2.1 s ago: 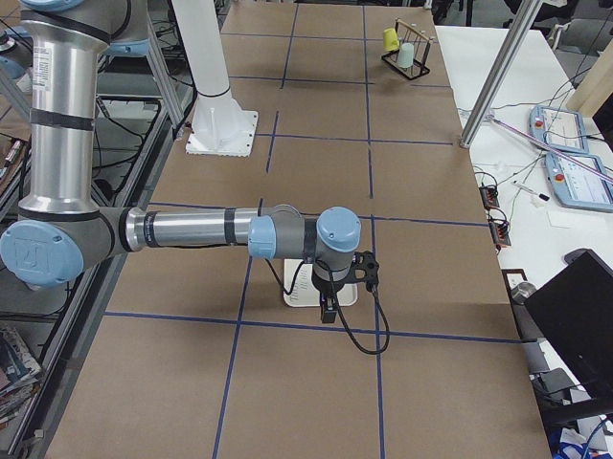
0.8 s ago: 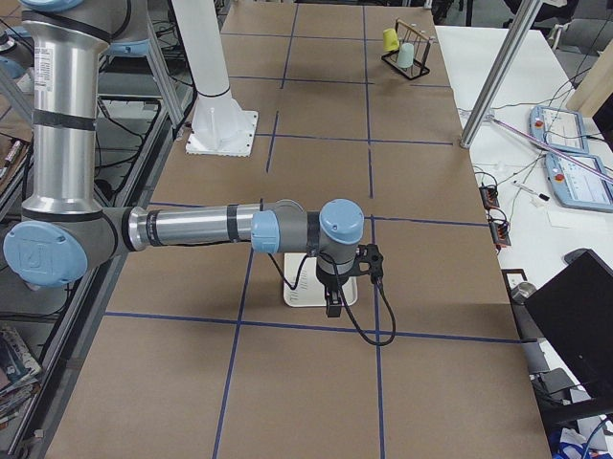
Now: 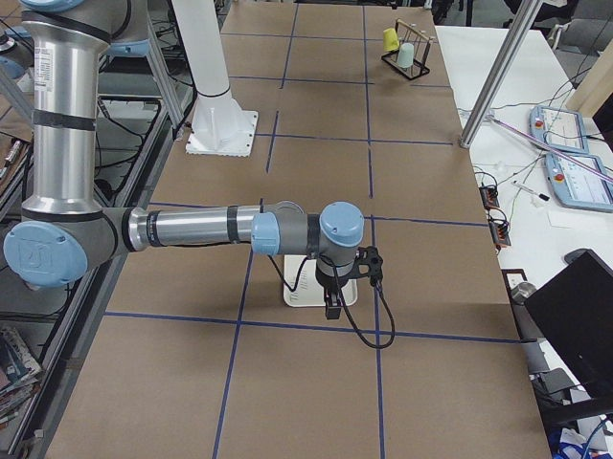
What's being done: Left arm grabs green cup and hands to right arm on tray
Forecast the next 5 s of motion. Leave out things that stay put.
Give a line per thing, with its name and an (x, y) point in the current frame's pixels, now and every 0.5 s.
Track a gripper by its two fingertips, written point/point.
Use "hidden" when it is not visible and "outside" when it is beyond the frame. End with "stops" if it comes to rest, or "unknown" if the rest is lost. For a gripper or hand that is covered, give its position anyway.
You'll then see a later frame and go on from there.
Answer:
pale green cup: (405, 55) (405, 55) (405, 55) (405, 55) (405, 54) (407, 39) (408, 23) (398, 32) (386, 46) (367, 60) (338, 70)
robot's left gripper: (403, 6)/(396, 16) (413, 29)/(407, 42) (409, 43)/(403, 55) (408, 49)/(402, 61) (407, 52)/(403, 62) (410, 47)/(406, 55) (410, 22)/(406, 30) (397, 35)/(398, 41) (387, 49)/(389, 51) (365, 62)/(369, 61) (335, 76)/(339, 70)
robot's right gripper: (326, 281)/(330, 313) (326, 281)/(329, 314) (326, 282)/(329, 314) (326, 281)/(329, 314) (326, 281)/(329, 314) (326, 281)/(329, 314) (326, 281)/(329, 313) (332, 262)/(335, 294) (356, 233)/(357, 264) (357, 191)/(356, 220) (338, 152)/(337, 181)

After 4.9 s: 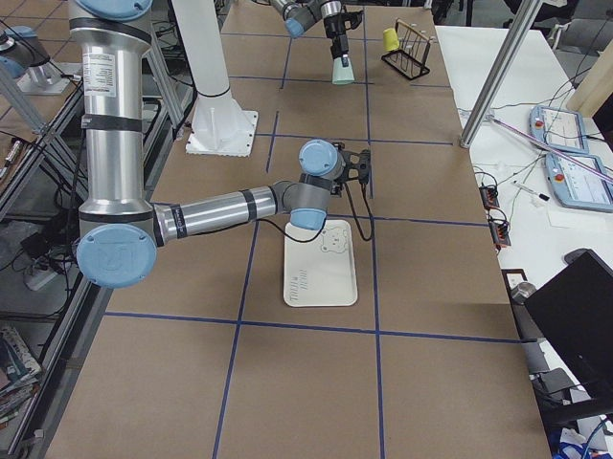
pale green cup: (343, 71) (323, 68) (304, 65) (304, 70) stops
robot's left gripper: (342, 73)/(346, 69) (314, 80)/(320, 71) (302, 71)/(307, 58) (302, 77)/(308, 62) stops
robot's right gripper: (343, 160)/(341, 189) (326, 123)/(325, 151) (314, 86)/(314, 112) (308, 72)/(307, 97) (302, 67)/(300, 90) (302, 58)/(299, 80) (305, 55)/(302, 77) (308, 53)/(305, 75) (310, 56)/(307, 75) (310, 61)/(308, 74) (308, 66)/(307, 72)

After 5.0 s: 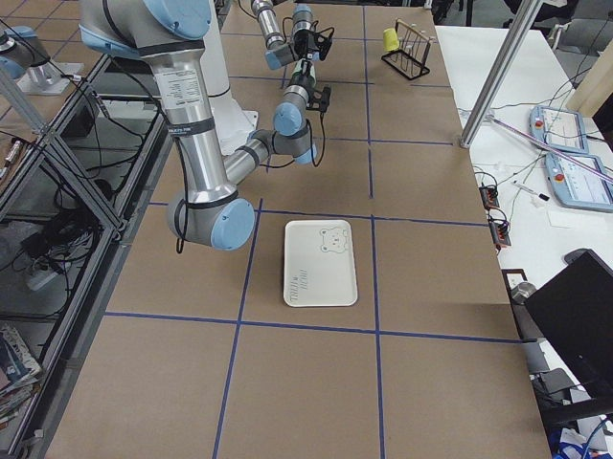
pale green cup: (305, 74) (304, 74) (304, 74) (304, 75) (305, 77) hidden hidden (346, 194) (339, 214) (333, 234) (327, 253)
robot's left gripper: (301, 80)/(307, 66) (301, 80)/(307, 66) (301, 81)/(310, 62) (318, 80)/(327, 61) (356, 80)/(365, 66) (372, 64)/(380, 61) (372, 43)/(374, 47) (370, 11)/(366, 19) outside/(349, 3) stops
robot's right gripper: (308, 66)/(307, 72) (306, 67)/(306, 69) (306, 66)/(305, 68) (305, 68)/(305, 69) (313, 76)/(313, 77) (337, 105)/(337, 106) (347, 143)/(347, 143) (344, 181)/(344, 182) (329, 221)/(329, 221) (326, 242)/(326, 243) (326, 244)/(326, 246)

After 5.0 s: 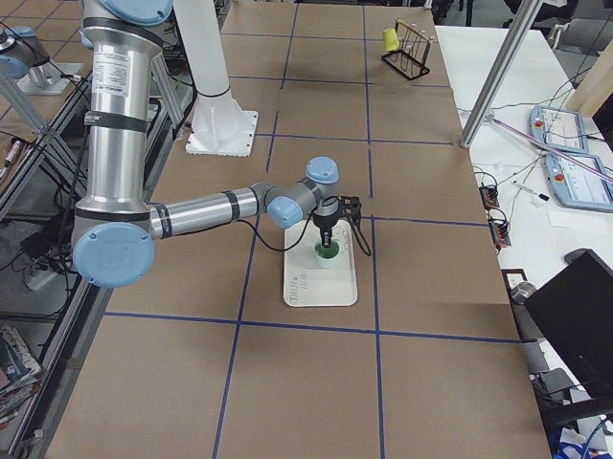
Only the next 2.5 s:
robot's left gripper: outside/(345, 2) outside/(346, 2) outside/(342, 2) outside/(332, 1) outside outside
robot's right gripper: (326, 243)/(326, 246) (327, 231)/(328, 249) (328, 245)/(335, 271) (307, 273)/(313, 303) (298, 278)/(302, 310) (298, 278)/(301, 310)

